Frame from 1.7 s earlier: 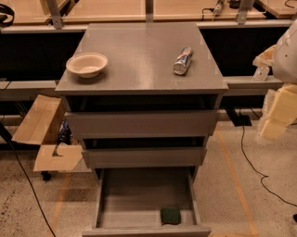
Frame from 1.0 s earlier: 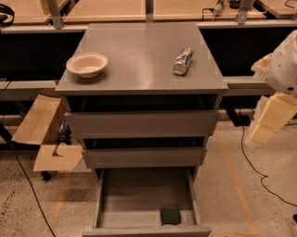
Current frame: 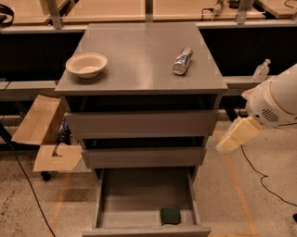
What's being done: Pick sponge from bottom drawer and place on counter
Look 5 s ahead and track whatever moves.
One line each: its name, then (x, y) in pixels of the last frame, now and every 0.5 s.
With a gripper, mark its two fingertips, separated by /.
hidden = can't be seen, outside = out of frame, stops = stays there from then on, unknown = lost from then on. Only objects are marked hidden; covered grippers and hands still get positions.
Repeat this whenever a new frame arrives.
robot gripper: (224, 150)/(220, 149) (218, 157)/(214, 156) (207, 169)/(203, 169) (197, 180)/(194, 179) (196, 180)/(193, 179) (184, 182)/(182, 180) (174, 183)/(172, 181) (168, 182)/(166, 181) (165, 185)/(163, 183) (163, 188)/(161, 187) (165, 195)/(163, 194)

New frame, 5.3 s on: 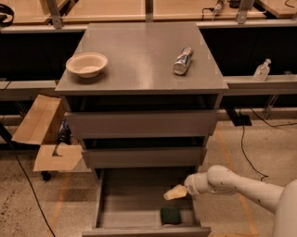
green and yellow sponge: (171, 216) (171, 216) (171, 216) (171, 216) (171, 216) (171, 216) (171, 216) (169, 217) (166, 218) (166, 210) (170, 202)
robot gripper: (167, 197)/(165, 196) (165, 199)/(164, 198) (163, 205)/(162, 203) (163, 212)/(162, 210) (162, 216)/(161, 215) (161, 217)/(161, 218) (163, 214)/(163, 217) (163, 214)/(164, 217) (162, 215)/(163, 217) (164, 204)/(165, 206) (169, 195)/(170, 198)

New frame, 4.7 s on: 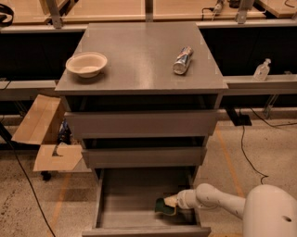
green and yellow sponge: (166, 207) (172, 200) (179, 193) (187, 186) (199, 174) (200, 170) (210, 165) (223, 155) (228, 138) (229, 122) (219, 108)
robot gripper: (165, 200)/(166, 203) (172, 193)/(172, 195) (178, 185)/(179, 187) (187, 177)/(188, 179) (198, 164)/(199, 166) (199, 160)/(200, 163) (208, 156)/(209, 158) (220, 145)/(221, 147) (225, 127)/(226, 129) (226, 110)/(227, 112) (217, 96)/(218, 98)

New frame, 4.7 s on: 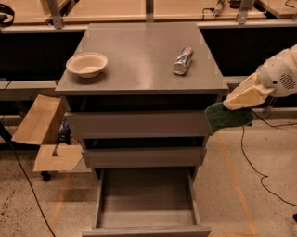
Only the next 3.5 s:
green and yellow sponge: (229, 116) (214, 104) (199, 91) (182, 80) (164, 71) (148, 63) (139, 65) (136, 69)
robot gripper: (226, 105)/(227, 107) (212, 92)/(213, 94) (197, 79)/(198, 82) (182, 68)/(183, 71) (165, 60)/(166, 63) (150, 53)/(151, 56) (141, 52)/(141, 54) (136, 53)/(136, 54)

